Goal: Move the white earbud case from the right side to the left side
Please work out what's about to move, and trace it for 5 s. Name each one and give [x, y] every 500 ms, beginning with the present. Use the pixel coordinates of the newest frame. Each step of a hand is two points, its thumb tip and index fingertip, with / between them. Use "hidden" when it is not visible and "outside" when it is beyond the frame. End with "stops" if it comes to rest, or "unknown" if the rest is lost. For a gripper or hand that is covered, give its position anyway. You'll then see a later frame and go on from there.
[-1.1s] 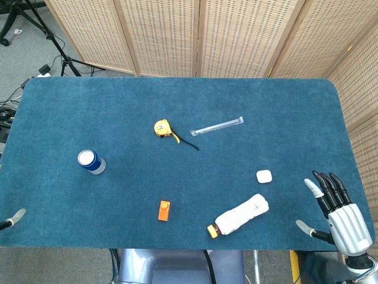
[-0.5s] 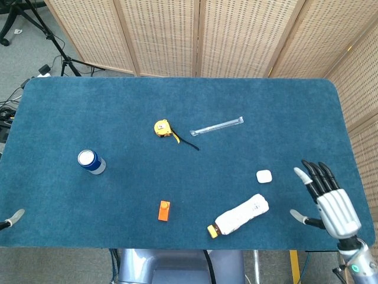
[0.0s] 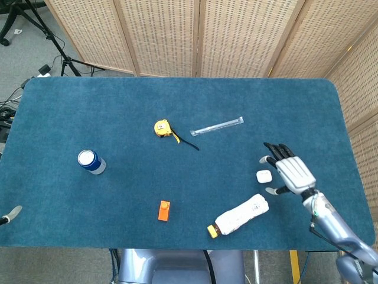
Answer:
white earbud case: [264, 176] [264, 176] [263, 176] [256, 174] [227, 169] [193, 176] [185, 175] stops
left robot hand: [21, 206]/[0, 169] [21, 206]/[0, 168] [20, 204]/[0, 166] [20, 204]/[0, 166] [21, 204]/[0, 166] [22, 202]/[0, 163] [23, 201]/[0, 161] [55, 194]/[44, 148] [109, 190]/[118, 145] [157, 186]/[173, 145] [182, 184]/[198, 148]
right robot hand: [266, 189]/[260, 162] [264, 185]/[259, 161] [263, 184]/[259, 165] [256, 181]/[255, 166] [227, 177]/[225, 160] [195, 182]/[193, 163] [198, 176]/[190, 138] [254, 169]/[252, 126] [291, 188]/[303, 145] [302, 193]/[319, 149] [308, 189]/[327, 144]

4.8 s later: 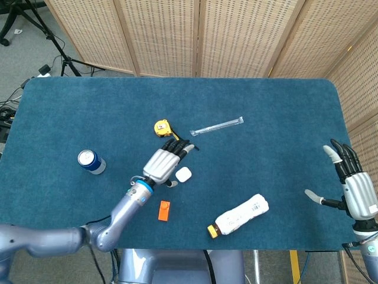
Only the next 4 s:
white earbud case: [184, 175] [184, 175] [182, 170] [182, 169] [178, 165] [161, 160] [123, 161] [123, 164] [125, 167]
left robot hand: [177, 183]/[194, 146] [189, 185]/[205, 151] [184, 179]/[198, 143] [180, 175]/[190, 152] [174, 171]/[181, 156] [158, 167]/[162, 152] [121, 169]/[123, 153] [122, 171]/[124, 156] [123, 175]/[126, 160]
right robot hand: [305, 191]/[324, 146] [311, 186]/[333, 142] [315, 185]/[339, 140] [316, 185]/[341, 140] [317, 185]/[342, 140] [315, 186]/[339, 141] [311, 190]/[334, 144] stops

